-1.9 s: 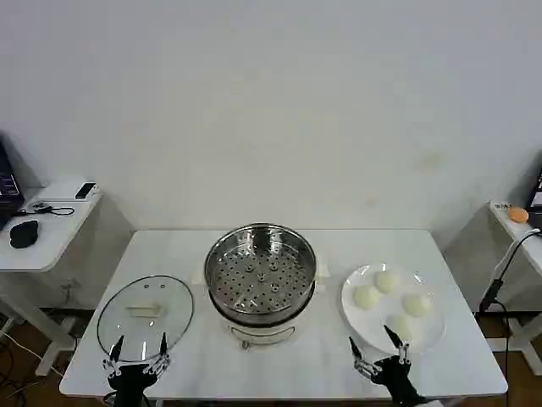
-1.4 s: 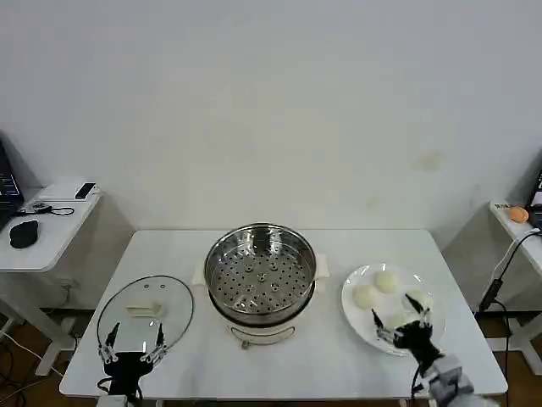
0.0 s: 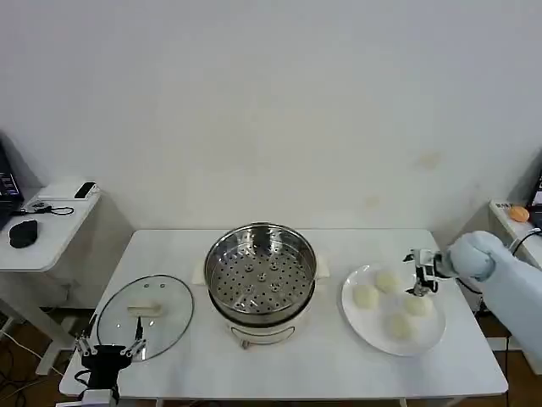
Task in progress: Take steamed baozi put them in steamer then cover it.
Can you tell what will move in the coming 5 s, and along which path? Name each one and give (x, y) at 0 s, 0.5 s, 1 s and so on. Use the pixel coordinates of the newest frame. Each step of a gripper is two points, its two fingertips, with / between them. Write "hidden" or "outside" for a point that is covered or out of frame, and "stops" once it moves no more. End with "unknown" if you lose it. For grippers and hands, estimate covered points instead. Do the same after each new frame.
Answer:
white baozi: (387, 282) (387, 282) (387, 282) (388, 276) (385, 257) (356, 219) (295, 217) (261, 239) (259, 250) stops
robot's left gripper: (101, 312)/(139, 314) (102, 313)/(140, 316) (102, 314)/(140, 317) (103, 315)/(141, 317) (107, 316)/(144, 317) (111, 317)/(147, 317) (107, 319)/(143, 319) (104, 321)/(140, 320) (104, 321)/(140, 320) (103, 322)/(139, 321) (110, 319)/(146, 318)
robot's right gripper: (398, 291)/(395, 266) (390, 295)/(386, 271) (387, 295)/(383, 274) (388, 290)/(384, 269) (385, 261)/(381, 239) (337, 221)/(332, 198) (276, 238)/(264, 217) (262, 261)/(244, 245) (268, 263)/(248, 250) (268, 260)/(246, 246) (267, 250)/(245, 232)

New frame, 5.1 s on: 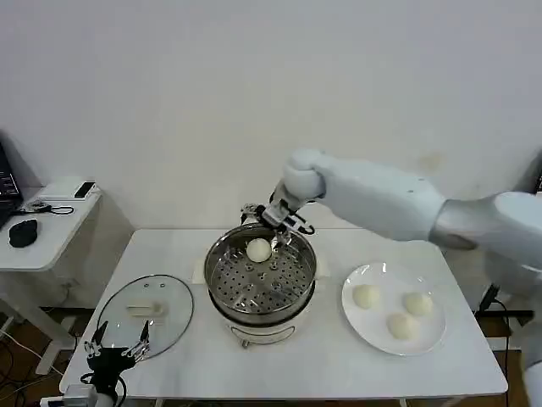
white baozi: (366, 296) (366, 296) (366, 296) (366, 296) (365, 296) (365, 293) (366, 272) (338, 239) (278, 235) (239, 259) (231, 270)
robot's left gripper: (111, 317)/(147, 316) (113, 307)/(148, 307) (114, 303)/(150, 304) (107, 307)/(142, 307) (107, 308)/(142, 308) (107, 308)/(142, 308) (107, 307)/(142, 307) (105, 305)/(141, 305) (102, 304)/(138, 303) stops
robot's right gripper: (275, 245)/(254, 225) (345, 257)/(331, 231) (378, 297)/(368, 270) (374, 310)/(366, 284) (365, 311)/(358, 287) (364, 306)/(359, 289) (367, 280)/(363, 262) (325, 241)/(321, 221) (260, 253)/(257, 232) (230, 278)/(229, 258) (227, 289)/(226, 262)

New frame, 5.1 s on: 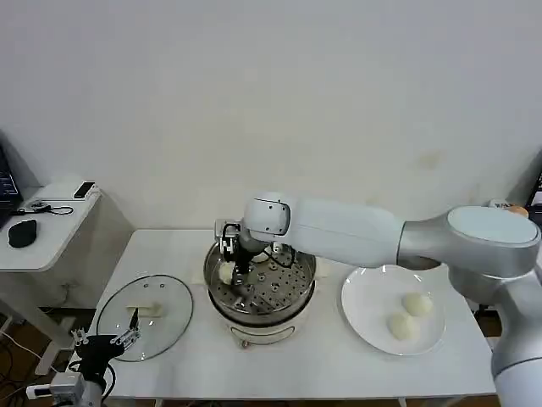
white baozi: (402, 326) (402, 326) (402, 326) (402, 326) (402, 326) (403, 326) (404, 326) (402, 322) (397, 299) (372, 255) (323, 226)
robot's left gripper: (100, 305)/(136, 305) (100, 304)/(137, 304) (107, 306)/(143, 306) (110, 309)/(145, 309) (111, 313)/(146, 313) (107, 316)/(143, 316) (108, 316)/(143, 316) (109, 316)/(144, 316) (109, 314)/(144, 314) (108, 312)/(144, 312) (102, 312)/(138, 312)
robot's right gripper: (228, 289)/(226, 262) (252, 273)/(247, 245) (328, 267)/(320, 239) (390, 308)/(381, 279) (411, 335)/(402, 306) (409, 343)/(400, 315) (405, 344)/(398, 320) (402, 339)/(396, 317) (398, 314)/(393, 292) (372, 255)/(367, 234) (314, 240)/(305, 219)

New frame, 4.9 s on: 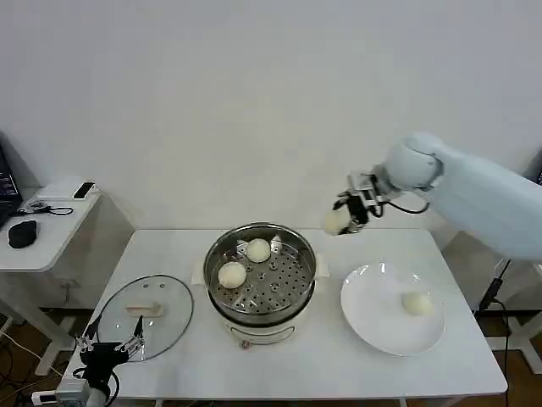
white baozi: (336, 221) (279, 248) (258, 281) (258, 295) stops
robot's left gripper: (104, 312)/(140, 312) (92, 315)/(129, 314) (88, 316)/(126, 314) (91, 315)/(128, 313) (92, 311)/(129, 309) (101, 302)/(138, 302) (117, 295)/(153, 297) (120, 299)/(155, 302) (115, 301)/(150, 303) stops
robot's right gripper: (326, 237)/(319, 215) (275, 271)/(262, 252) (264, 297)/(246, 282) (270, 309)/(248, 292) (270, 297)/(246, 277) (312, 264)/(296, 239) (392, 286)/(381, 259) (430, 313)/(422, 285) (424, 316)/(417, 290) (412, 314)/(406, 292) (411, 312)/(407, 292)

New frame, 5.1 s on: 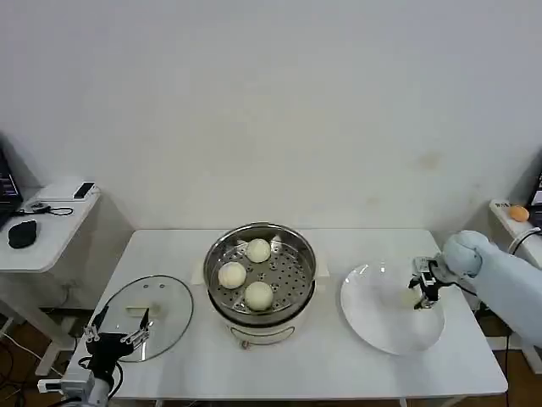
white baozi: (413, 298) (401, 267) (340, 230) (309, 248) (284, 263) (284, 267) stops
robot's left gripper: (112, 303)/(147, 305) (116, 302)/(151, 303) (115, 299)/(150, 301) (112, 299)/(148, 300) (113, 298)/(148, 300) (113, 299)/(148, 301) (112, 300)/(147, 302) (114, 300)/(149, 301) (115, 301)/(150, 302) (103, 298)/(138, 306) (113, 298)/(132, 314)
robot's right gripper: (412, 310)/(407, 291) (395, 277)/(390, 257) (331, 244)/(327, 222) (284, 258)/(281, 236) (279, 277)/(277, 256) (282, 280)/(280, 259) (282, 275)/(280, 249) (275, 256)/(277, 228) (260, 230)/(274, 203) (317, 228)/(345, 212) (373, 271)/(405, 263)

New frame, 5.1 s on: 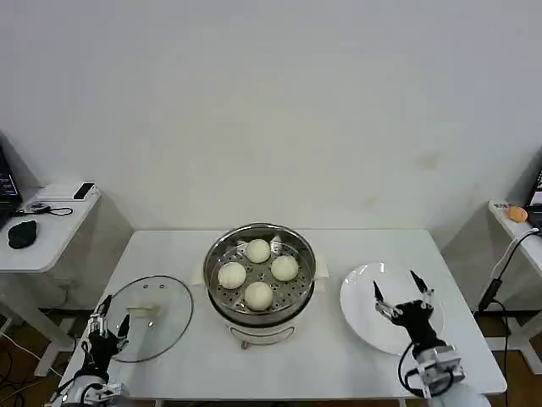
glass lid with cream handle: (146, 318) (146, 318) (146, 318) (146, 318) (141, 316) (129, 307) (126, 284) (126, 259) (169, 256) (212, 253) (238, 252)
robot's left gripper: (117, 298)/(133, 315) (127, 296)/(136, 314) (133, 290)/(139, 308) (140, 287)/(142, 293) (141, 290)/(141, 290) (130, 282)/(130, 282) (106, 252)/(106, 252) (119, 229)/(119, 229) (166, 224)/(166, 224) (211, 221)/(211, 221) (244, 226)/(244, 226)
robot's right gripper: (378, 277)/(410, 269) (387, 297)/(420, 290) (391, 305)/(424, 299) (390, 309)/(423, 304) (386, 310)/(419, 305) (381, 311)/(414, 305) (376, 312)/(407, 305) (368, 315)/(398, 306) (362, 319)/(392, 311) (357, 322)/(386, 313) (350, 324)/(380, 315)

